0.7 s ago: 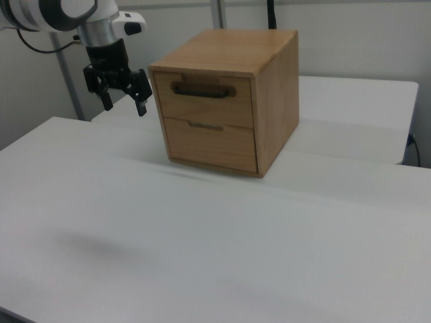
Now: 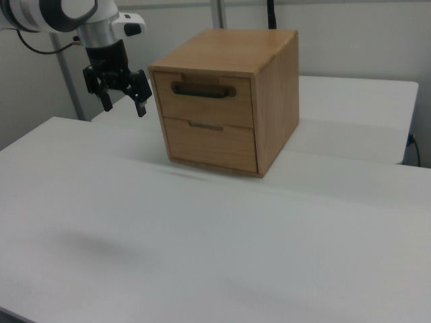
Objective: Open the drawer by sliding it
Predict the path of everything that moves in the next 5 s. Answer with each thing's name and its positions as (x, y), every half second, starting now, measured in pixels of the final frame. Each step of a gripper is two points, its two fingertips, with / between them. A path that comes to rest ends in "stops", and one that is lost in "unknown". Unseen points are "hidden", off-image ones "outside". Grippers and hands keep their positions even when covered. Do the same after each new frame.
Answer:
wooden drawer with black handle: (222, 83) (222, 83) (222, 83) (222, 83) (222, 83) (222, 83) (222, 84) (221, 85) (220, 85) (203, 97) (189, 107)
gripper: (142, 115)/(111, 110) (143, 115)/(112, 111) (143, 114)/(117, 106) (158, 109)/(150, 89) (181, 107)/(182, 92) (199, 101)/(201, 86) (209, 104)/(211, 90) (209, 104)/(210, 95) (206, 102)/(207, 97) (189, 115)/(190, 110) (162, 133)/(163, 128)

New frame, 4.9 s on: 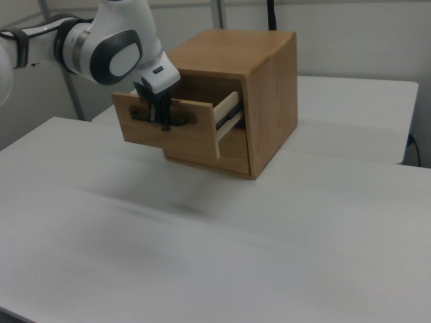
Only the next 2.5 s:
wooden drawer with black handle: (190, 106) (185, 110) (179, 114) stops
gripper: (167, 130)/(168, 125) (150, 142)/(151, 137) (146, 132)/(145, 123) (134, 104)/(127, 79) (127, 107)/(102, 98) (141, 126)/(113, 124)

